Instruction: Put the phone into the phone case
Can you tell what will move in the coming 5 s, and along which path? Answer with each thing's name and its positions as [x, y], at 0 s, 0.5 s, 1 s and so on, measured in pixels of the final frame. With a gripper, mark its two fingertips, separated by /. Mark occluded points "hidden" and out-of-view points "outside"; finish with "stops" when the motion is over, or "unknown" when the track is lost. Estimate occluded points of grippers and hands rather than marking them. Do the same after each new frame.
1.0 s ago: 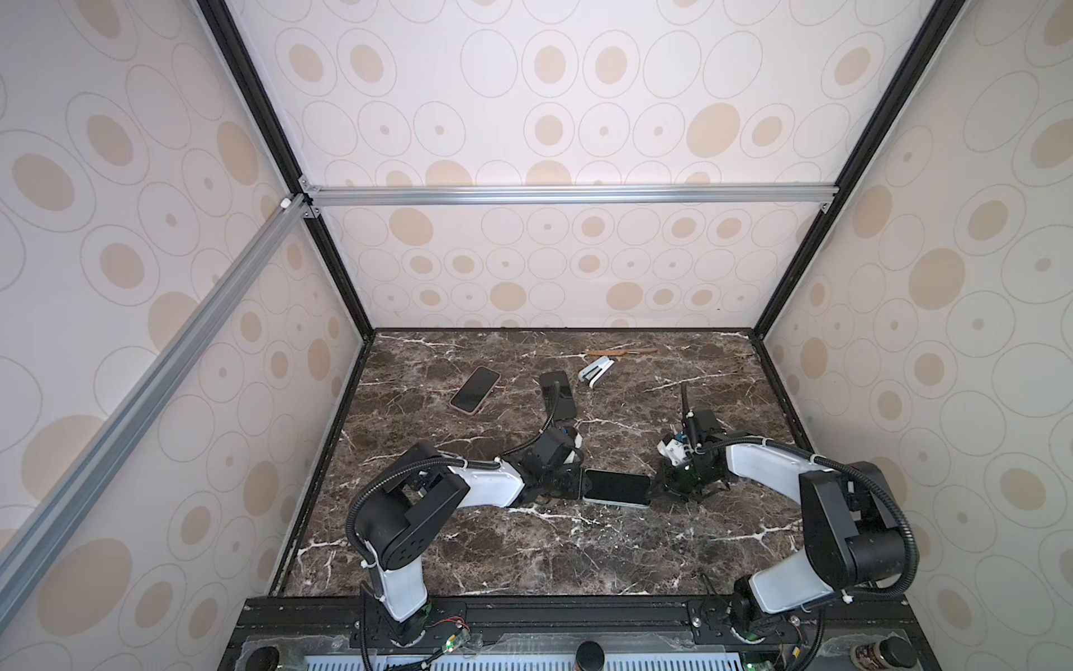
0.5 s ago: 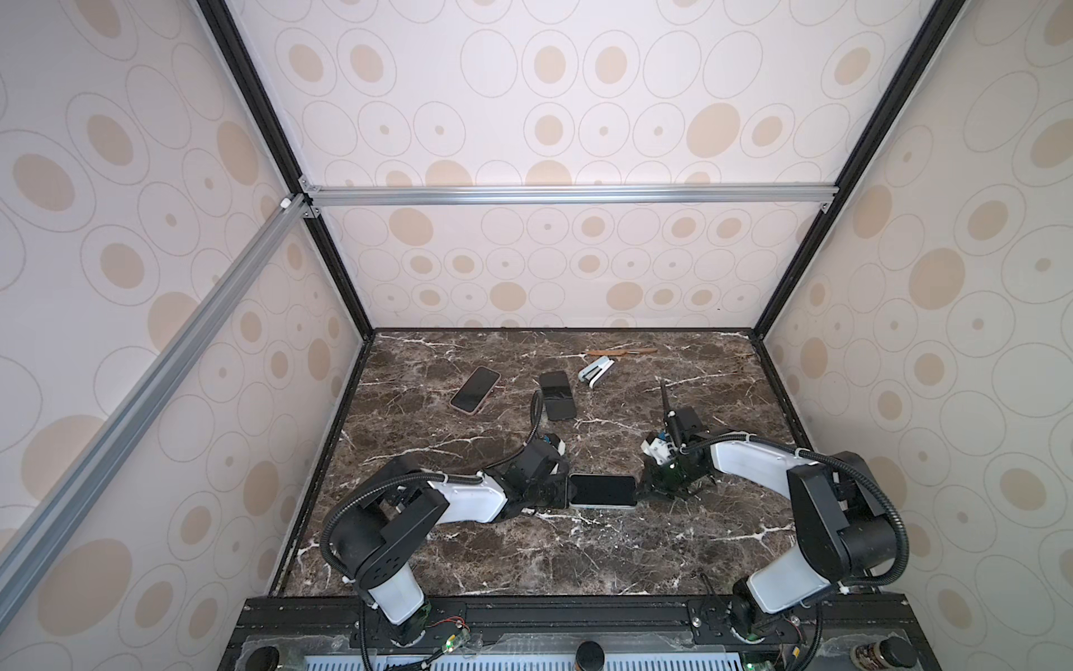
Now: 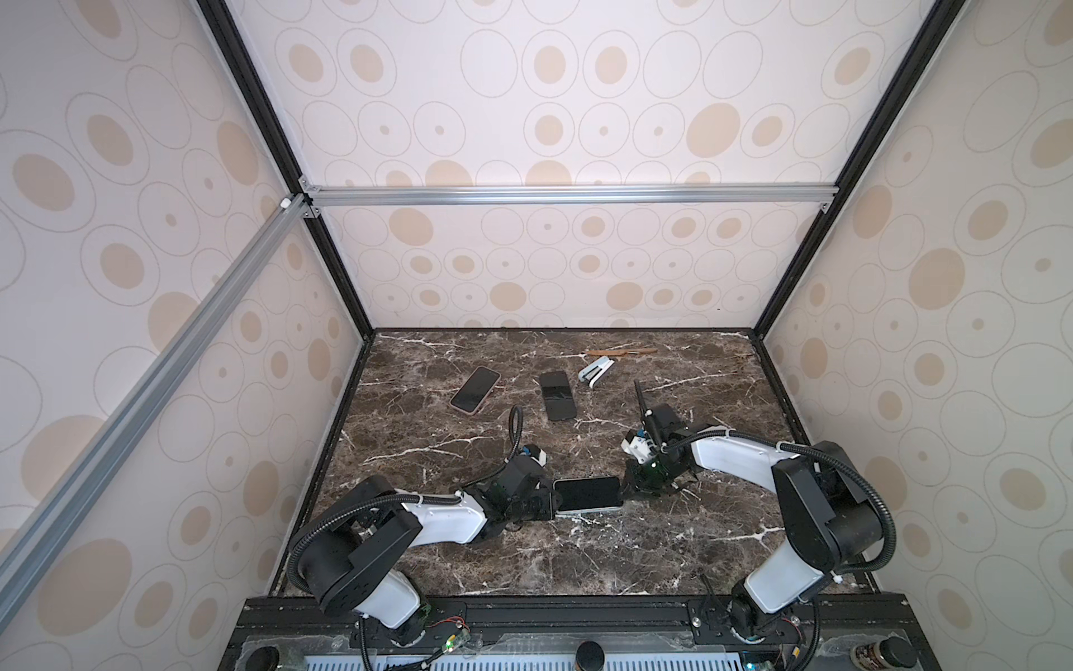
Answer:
robot's left gripper: [558, 502]/[564, 502] [557, 502]/[563, 501] [558, 502]/[564, 502] [558, 501]/[564, 501] [558, 501]/[564, 501] [558, 497]/[564, 496] [545, 498]/[552, 497] [548, 480]/[557, 479] [555, 486]/[564, 485] [547, 477]/[557, 476] [477, 413]/[511, 424]
robot's right gripper: [620, 497]/[624, 498] [624, 500]/[627, 500] [621, 503]/[624, 503] [620, 506]/[623, 506] [619, 506]/[622, 506] [621, 508]/[622, 508] [617, 503]/[621, 502] [611, 480]/[619, 478] [615, 484]/[619, 483] [612, 481]/[628, 476] [581, 478]/[592, 453]

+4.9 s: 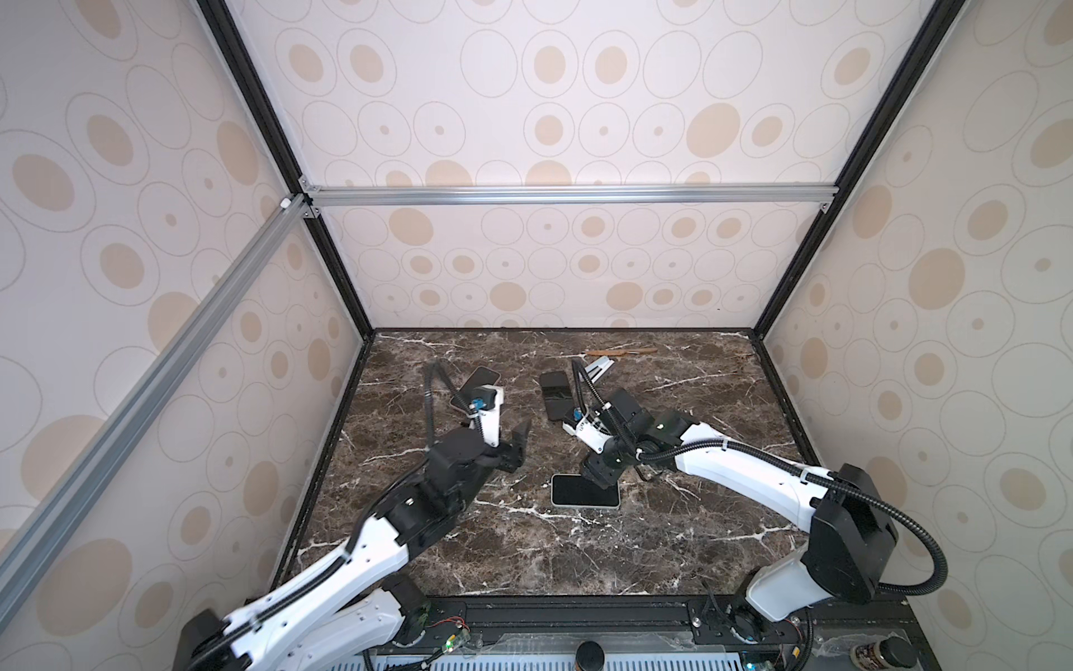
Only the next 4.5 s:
black smartphone: [585, 490] [585, 491] [585, 492] [588, 491] [609, 472] [652, 431] [684, 401] stops
light-coloured phone case: [585, 492] [585, 493] [585, 494] [588, 492] [609, 472] [652, 432] [684, 403] stops
robot's left gripper: [501, 414]/[530, 420] [478, 444]/[511, 465] [479, 448]/[511, 471] [473, 445]/[506, 467] [472, 445]/[505, 466] [471, 446]/[504, 466] [465, 435]/[503, 449] [405, 424]/[444, 416] [399, 434]/[439, 428] [395, 418]/[437, 410]
robot's right gripper: [582, 473]/[598, 452] [586, 509]/[586, 468] [587, 516]/[584, 477] [585, 514]/[587, 480] [605, 472]/[620, 451] [649, 417]/[673, 411] [664, 403]/[699, 402] [695, 397]/[737, 402] [671, 429]/[709, 425] [681, 419]/[720, 418]

